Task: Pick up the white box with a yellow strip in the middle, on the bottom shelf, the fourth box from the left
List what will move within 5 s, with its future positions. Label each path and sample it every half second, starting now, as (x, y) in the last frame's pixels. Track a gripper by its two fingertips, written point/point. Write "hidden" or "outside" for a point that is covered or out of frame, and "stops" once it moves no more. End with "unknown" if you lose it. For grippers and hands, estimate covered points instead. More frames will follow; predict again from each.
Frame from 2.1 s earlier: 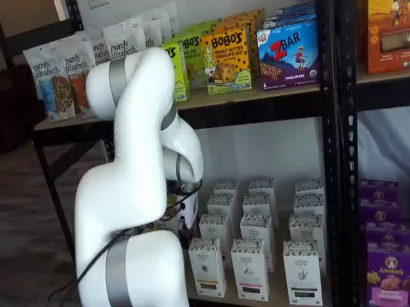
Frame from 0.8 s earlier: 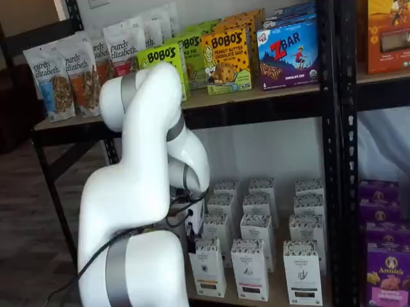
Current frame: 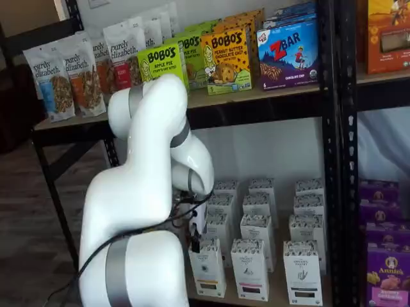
gripper: (197, 245)/(203, 227) (200, 245)/(206, 228) (204, 246)/(210, 229) (207, 248)/(212, 231) (207, 251)/(212, 233) (208, 254)/(213, 236) (208, 255)/(213, 237) (208, 256)/(213, 239) (208, 256)/(212, 242) stops

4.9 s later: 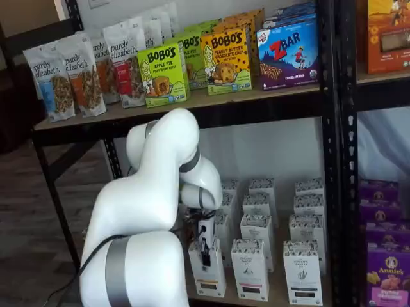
white box with yellow strip: (208, 268) (208, 268) (208, 268) (207, 269) (205, 271) (203, 274) (201, 277) (198, 280) (195, 283) (192, 286) (184, 287)
gripper: (207, 257)/(211, 243) (208, 256)/(211, 245) (208, 256)/(211, 245) (208, 255)/(211, 247) (206, 257)/(208, 249) (204, 261)/(206, 252) (202, 263)/(205, 254) (199, 265)/(202, 256) (196, 267)/(199, 258) (192, 269)/(195, 259) (184, 271)/(188, 260)

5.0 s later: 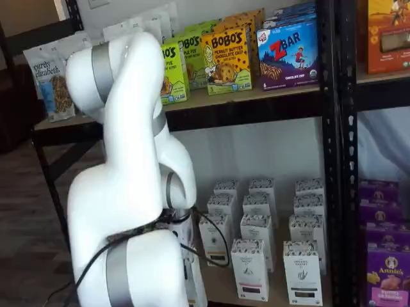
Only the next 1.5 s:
white box with yellow strip: (184, 287) (180, 280) (177, 274) (173, 268)
gripper: (184, 271)/(188, 260) (176, 266)/(181, 255) (174, 258)/(179, 247) (173, 247)/(178, 237)

